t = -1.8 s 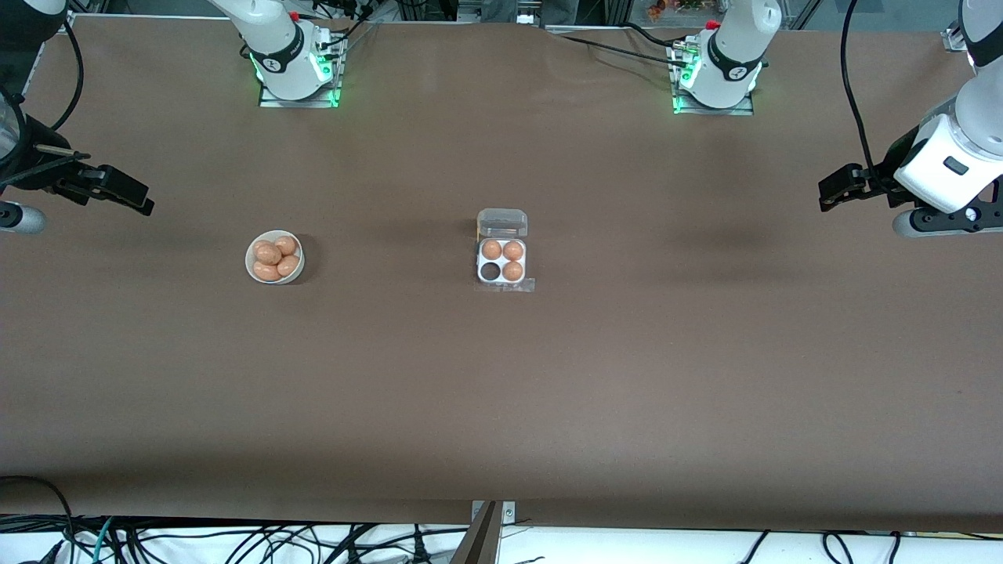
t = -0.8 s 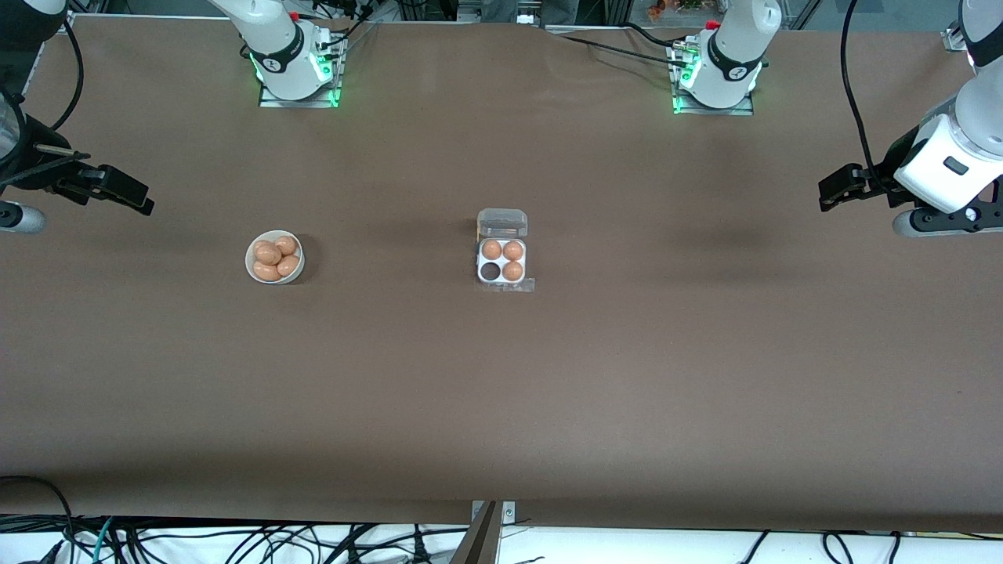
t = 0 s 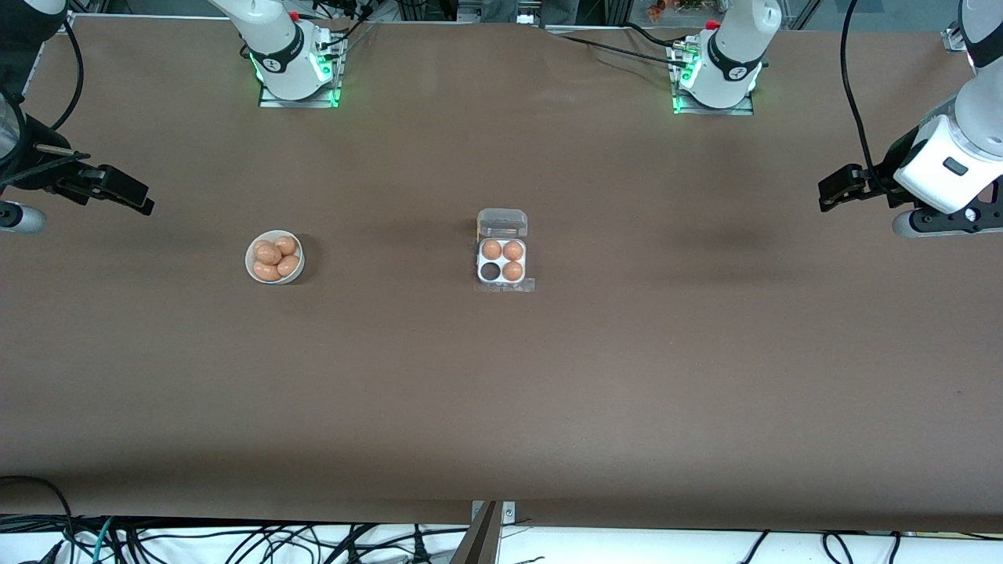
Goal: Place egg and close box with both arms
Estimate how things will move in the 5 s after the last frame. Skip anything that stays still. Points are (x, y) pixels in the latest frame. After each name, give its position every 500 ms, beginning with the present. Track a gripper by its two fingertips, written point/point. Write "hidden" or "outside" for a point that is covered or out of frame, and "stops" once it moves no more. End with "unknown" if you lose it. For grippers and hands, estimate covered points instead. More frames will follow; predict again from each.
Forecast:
robot's right gripper: (90, 200)/(148, 209) (90, 200)/(148, 209) (91, 200)/(149, 210) (153, 233)/(206, 240) (202, 269)/(248, 275) (235, 265)/(277, 268) (242, 256)/(283, 256) (245, 255)/(286, 256) (254, 257)/(282, 258) stops

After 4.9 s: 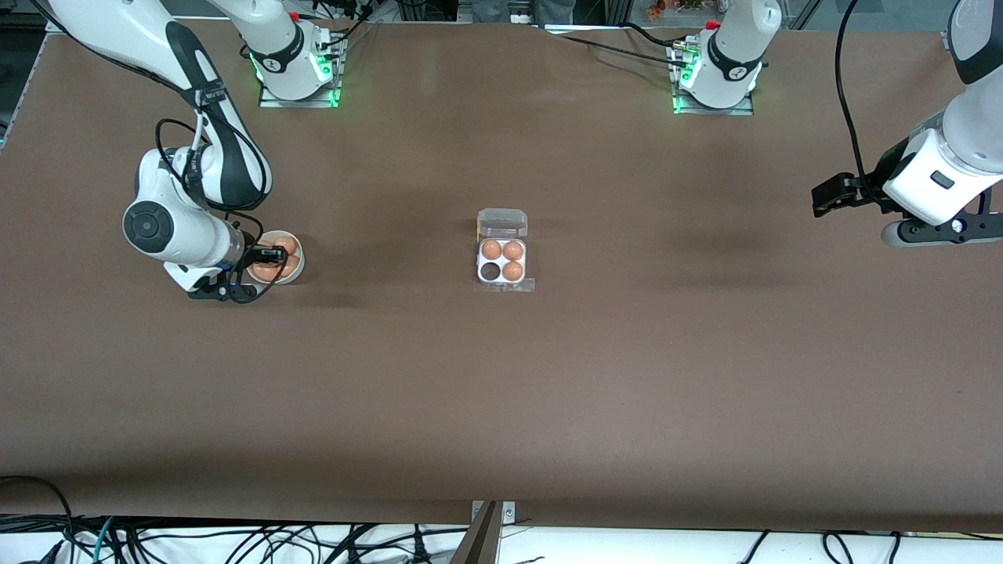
brown egg: (268, 254) (277, 263) (345, 270) (430, 273) (475, 270) (489, 268) hidden hidden (491, 269) stops
robot's left gripper: (818, 211)/(880, 206) (818, 211)/(880, 206) (818, 211)/(880, 206) (818, 211)/(880, 206) (810, 209)/(872, 206) (811, 213)/(874, 210) (772, 211)/(834, 213) (726, 211)/(767, 214) (626, 193)/(645, 192) (572, 188)/(587, 186) (549, 177)/(562, 175)
robot's right gripper: (259, 260)/(279, 260) (265, 269)/(286, 268) (318, 280)/(341, 280) (413, 275)/(436, 277) (462, 273)/(483, 276) (474, 266)/(495, 269) (478, 267)/(499, 269) (466, 272)/(508, 276) (432, 301)/(475, 306) (402, 306)/(445, 312) (327, 309)/(373, 317)

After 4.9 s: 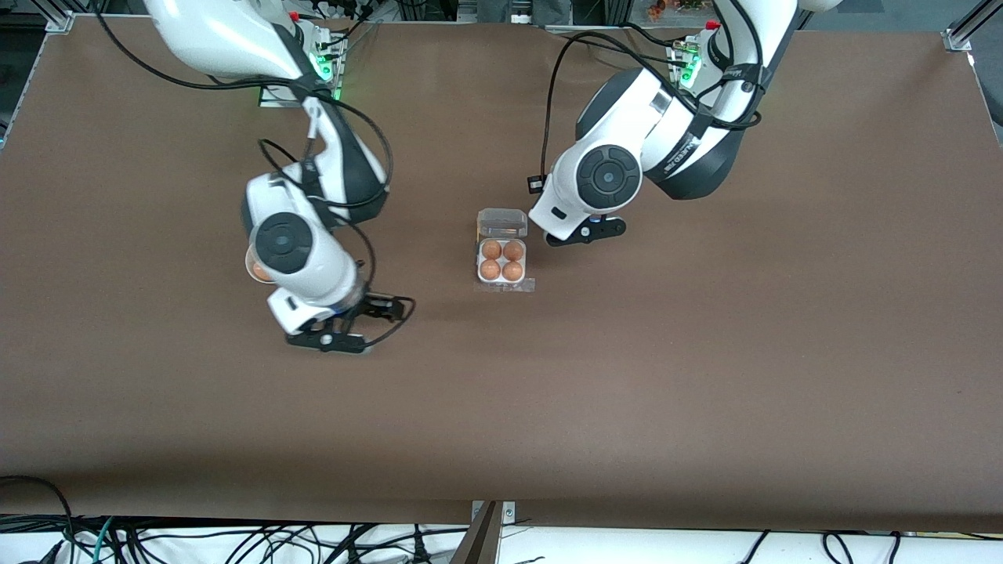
robot's left gripper: (554, 180)/(567, 178) (544, 175)/(556, 172) (531, 171)/(542, 169) (510, 181)/(519, 179) (504, 191)/(513, 189) (500, 205)/(509, 203) (500, 225)/(512, 222) (522, 265)/(554, 256) (591, 318)/(638, 301) (686, 339)/(737, 323) (794, 319)/(853, 308)
robot's right gripper: (345, 311)/(391, 318) (285, 298)/(334, 304) (156, 275)/(212, 282) (61, 206)/(121, 213) (65, 217)/(125, 224) (68, 221)/(128, 227) stops

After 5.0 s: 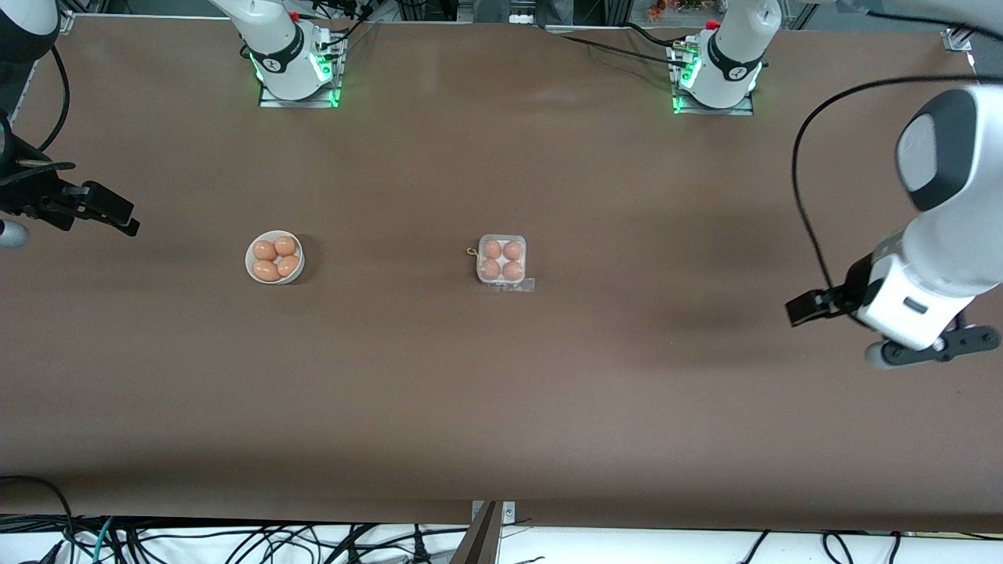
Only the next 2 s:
robot's left gripper: (794, 318)/(854, 308) (846, 268)/(908, 262) (838, 222)/(900, 221) (846, 210)/(910, 210) (844, 200)/(907, 200)

